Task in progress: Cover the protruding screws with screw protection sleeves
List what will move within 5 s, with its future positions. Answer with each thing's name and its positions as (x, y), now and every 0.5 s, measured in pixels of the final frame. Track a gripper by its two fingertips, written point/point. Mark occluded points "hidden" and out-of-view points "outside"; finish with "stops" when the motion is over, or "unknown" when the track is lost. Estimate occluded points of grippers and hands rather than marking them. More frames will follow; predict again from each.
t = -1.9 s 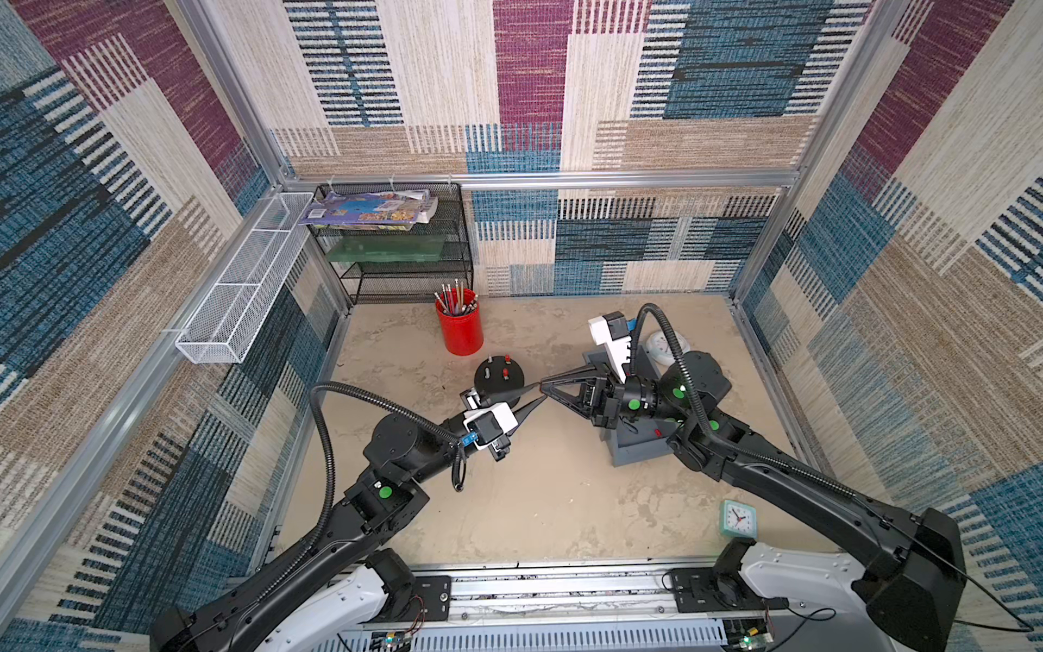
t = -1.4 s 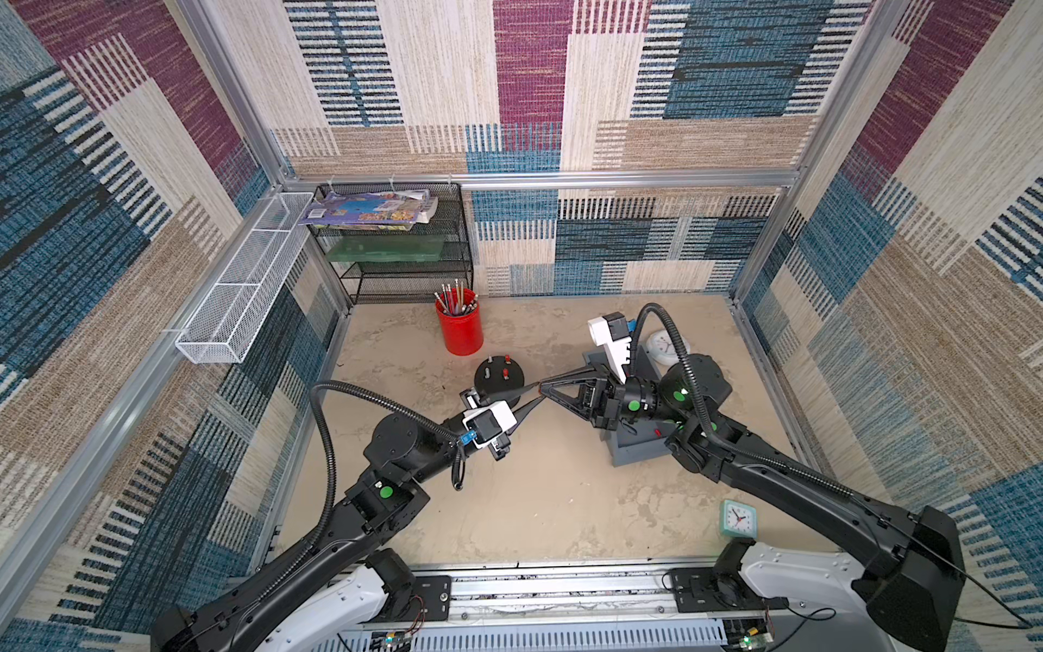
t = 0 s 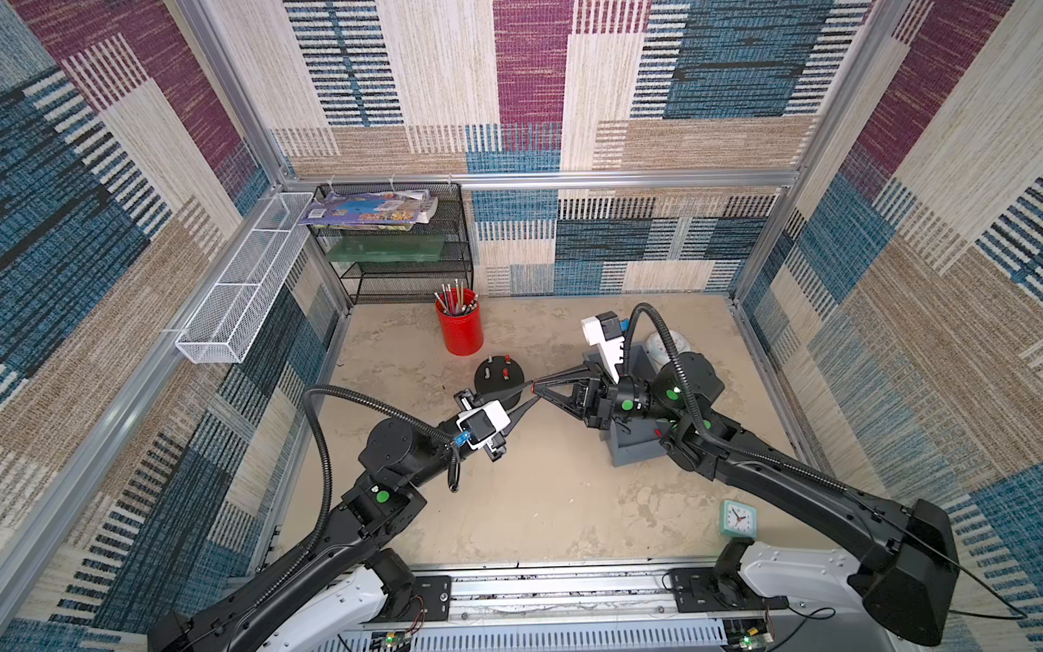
red screw protection sleeve: (533, 386) (531, 386) (530, 386) (530, 384) (535, 380) hidden hidden hidden hidden hidden (491, 362)
robot's left gripper: (533, 383)/(540, 394) (531, 383)/(537, 392) (531, 385)/(534, 389) (532, 385)/(532, 386) (532, 383)/(533, 384) (509, 351)/(510, 352) (487, 354)/(487, 353) (492, 373)/(492, 372) stops
robot's right gripper: (534, 387)/(534, 385) (532, 386)/(531, 385) (531, 386)/(531, 384) (532, 385)/(532, 383) (542, 384)/(541, 379) (574, 373)/(575, 368) (592, 388)/(592, 383) (594, 402)/(594, 397) stops

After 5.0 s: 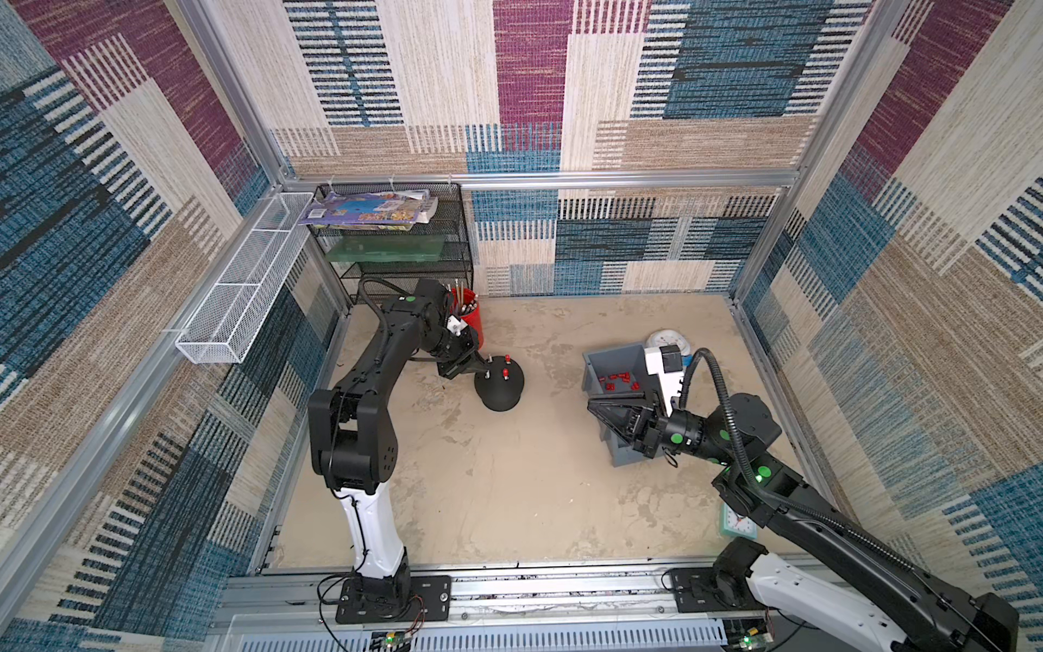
robot's left gripper: (488, 368)/(489, 368) (488, 372)/(488, 371) (487, 371)/(487, 371) (487, 370)/(488, 370) (489, 372)/(489, 371) (489, 371)/(489, 371) (486, 371)/(492, 366) (484, 369)/(487, 367) (486, 369)/(489, 367) (486, 372)/(489, 370) (471, 347)/(480, 342)
robot's right gripper: (589, 404)/(589, 400) (589, 404)/(589, 400) (590, 404)/(590, 399) (589, 403)/(590, 399) (590, 404)/(591, 399) (589, 405)/(590, 402) (588, 406)/(589, 402) (587, 406)/(588, 402) (583, 407)/(584, 403) (583, 407)/(584, 403) (610, 362)/(617, 362)

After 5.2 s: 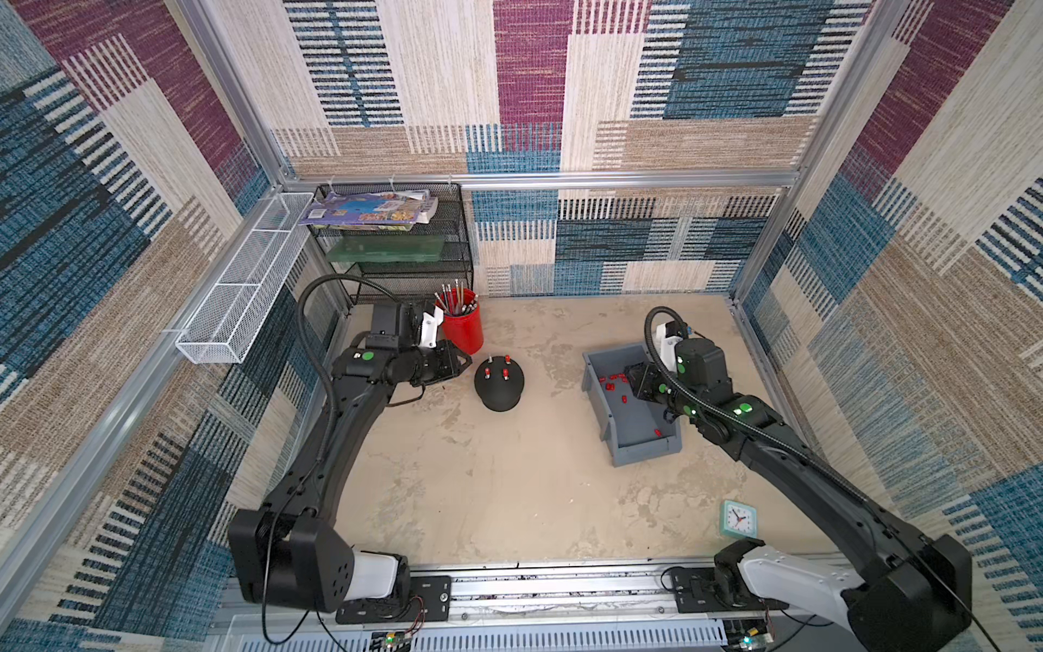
red screw protection sleeve: hidden hidden hidden hidden hidden hidden hidden hidden (583, 362) (562, 372) (552, 383)
robot's left gripper: (461, 363)/(470, 360) (443, 375)/(452, 376) (435, 377)/(444, 377) (435, 377)/(443, 377) (435, 378)/(443, 378) (435, 377)/(444, 378) (435, 377)/(444, 377) (476, 348)/(486, 351) (525, 343)/(532, 344) (534, 365)/(539, 364) (550, 374)/(554, 373)
robot's right gripper: (624, 370)/(632, 372) (632, 391)/(639, 392) (631, 394)/(635, 395) (626, 396)/(631, 397) (621, 398)/(629, 399) (623, 399)/(628, 399) (625, 391)/(628, 391) (612, 365)/(616, 365) (582, 364)/(585, 360) (561, 375)/(564, 370) (548, 386)/(551, 379)

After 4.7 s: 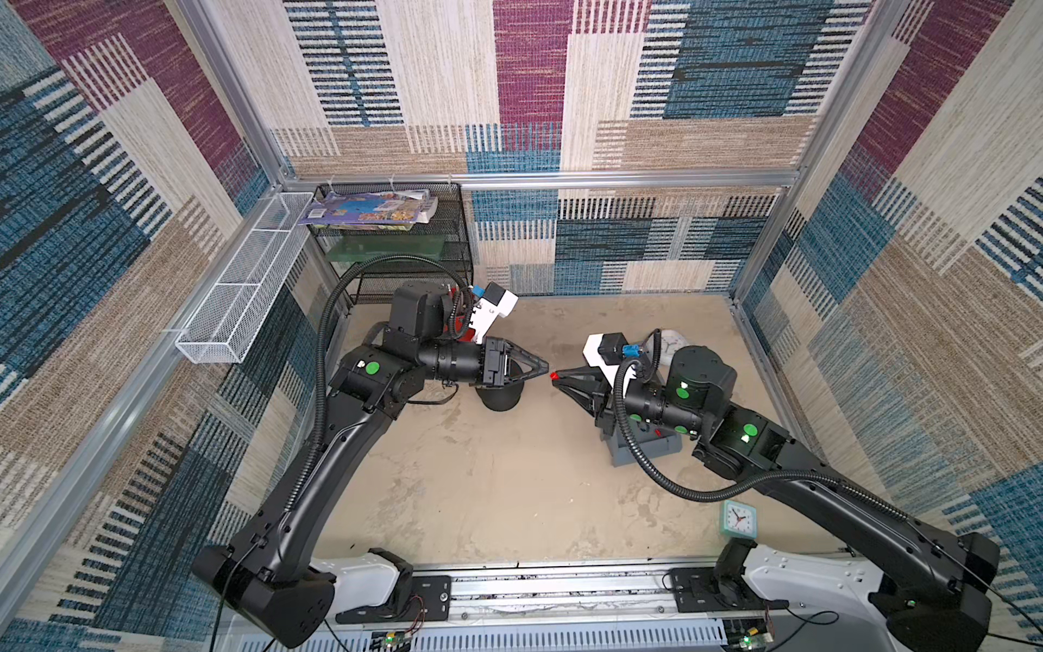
red screw protection sleeve: (554, 377) (550, 385) (541, 416) (489, 458) (402, 448) (369, 447) (344, 445) (342, 437) hidden hidden (355, 437)
robot's left gripper: (542, 369)/(547, 368) (551, 377)/(555, 376) (553, 380)/(554, 380) (542, 377)/(543, 377) (431, 417)/(437, 416) (370, 454)/(375, 447) (338, 447)/(344, 439) (342, 443)/(347, 437) (355, 442)/(362, 434) (355, 439)/(361, 432) (352, 447)/(356, 440)
robot's right gripper: (553, 381)/(556, 375) (548, 386)/(551, 380) (549, 386)/(552, 379) (561, 371)/(567, 364) (557, 393)/(563, 388) (541, 419)/(546, 412) (546, 430)/(549, 423) (556, 428)/(560, 421) stops

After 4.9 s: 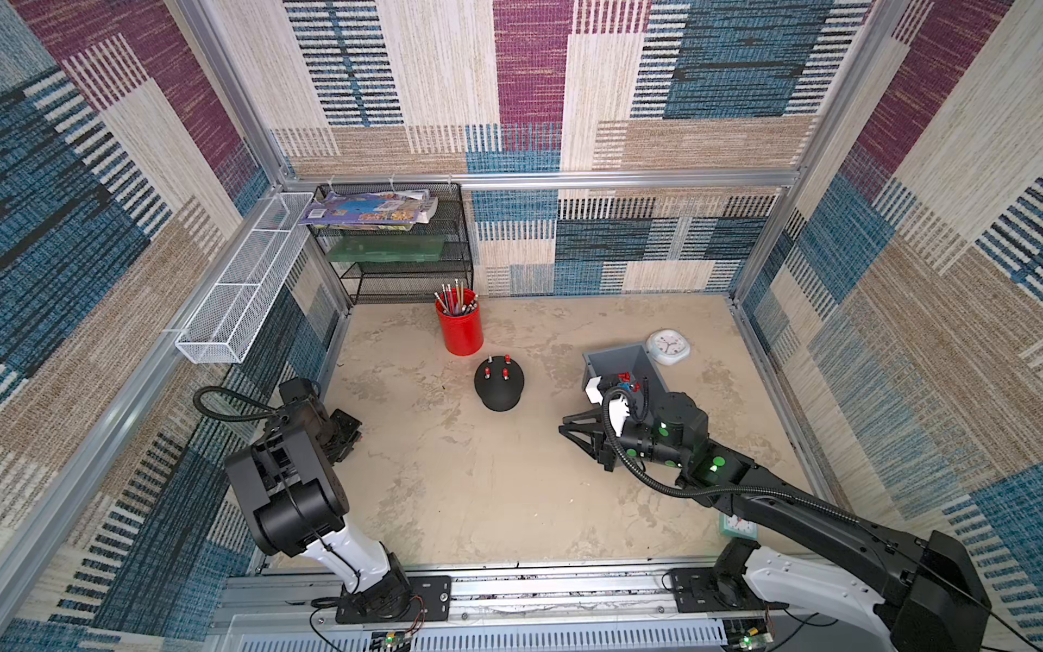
red screw protection sleeve: (355, 437) (356, 437) (357, 437) (358, 437) (357, 435) (357, 434) hidden hidden hidden (486, 371) (487, 375)
robot's left gripper: (352, 448)/(357, 440) (352, 448)/(354, 440) (356, 449)/(355, 441) (354, 448)/(353, 440) (356, 441)/(355, 436) (352, 440)/(352, 439) (368, 410)/(369, 408) (443, 350)/(446, 349) (483, 340)/(485, 339) (487, 344)/(490, 344) (485, 349)/(488, 348)

